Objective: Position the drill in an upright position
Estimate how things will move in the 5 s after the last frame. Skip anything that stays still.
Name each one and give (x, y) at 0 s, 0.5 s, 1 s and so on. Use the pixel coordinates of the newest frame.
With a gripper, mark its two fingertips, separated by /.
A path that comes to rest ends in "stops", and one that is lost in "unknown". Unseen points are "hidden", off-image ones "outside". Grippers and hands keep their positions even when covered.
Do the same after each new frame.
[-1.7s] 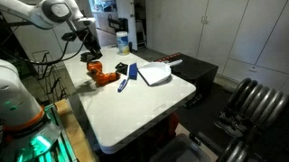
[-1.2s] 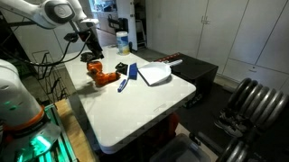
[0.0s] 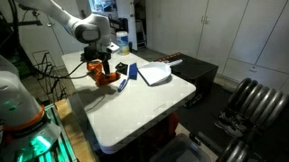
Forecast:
orange cordless drill: (102, 75) (102, 75) (102, 75) (101, 74) (101, 73) (101, 69) (101, 65) (101, 61) (101, 59) stops
gripper: (108, 78)/(106, 71) (108, 81)/(106, 74) (108, 82)/(106, 77) (108, 82)/(107, 78) (105, 81)/(104, 77) (106, 76)/(105, 74) (104, 67)/(104, 66) (105, 61)/(104, 62) (105, 57)/(105, 58) (103, 51)/(103, 55) (104, 48)/(104, 53)

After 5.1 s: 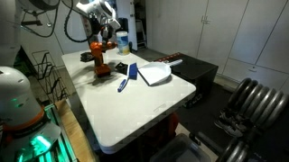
orange cordless drill: (101, 58) (101, 57) (101, 57) (102, 60) (104, 64) (106, 67) (108, 70) stops
gripper: (104, 47)/(104, 52) (104, 47)/(104, 52) (104, 43)/(105, 51) (105, 43)/(105, 50) (113, 57)/(112, 58) (118, 58)/(116, 59) (122, 59)/(116, 59) (124, 65)/(114, 64) (123, 71)/(114, 70) (124, 71)/(115, 70) (125, 74)/(116, 71)

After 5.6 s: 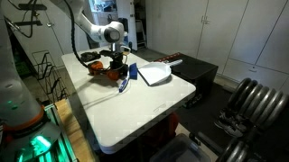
orange cordless drill: (107, 71) (102, 69) (101, 63) (102, 60) (106, 59) (109, 58) (110, 58) (109, 56) stops
gripper: (121, 77)/(116, 76) (115, 73)/(112, 74) (112, 60)/(110, 63) (109, 51)/(108, 57) (113, 46)/(113, 52) (113, 44)/(114, 51) (111, 38)/(114, 50) (109, 38)/(112, 49) (109, 38)/(112, 48) (111, 41)/(112, 50) (111, 36)/(113, 44)

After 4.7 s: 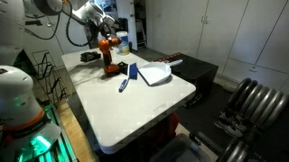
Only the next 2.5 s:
gripper: (111, 40)/(112, 49) (110, 34)/(111, 41) (102, 24)/(104, 29) (105, 26)/(102, 28) (103, 37)/(99, 37) (98, 34)/(92, 35)

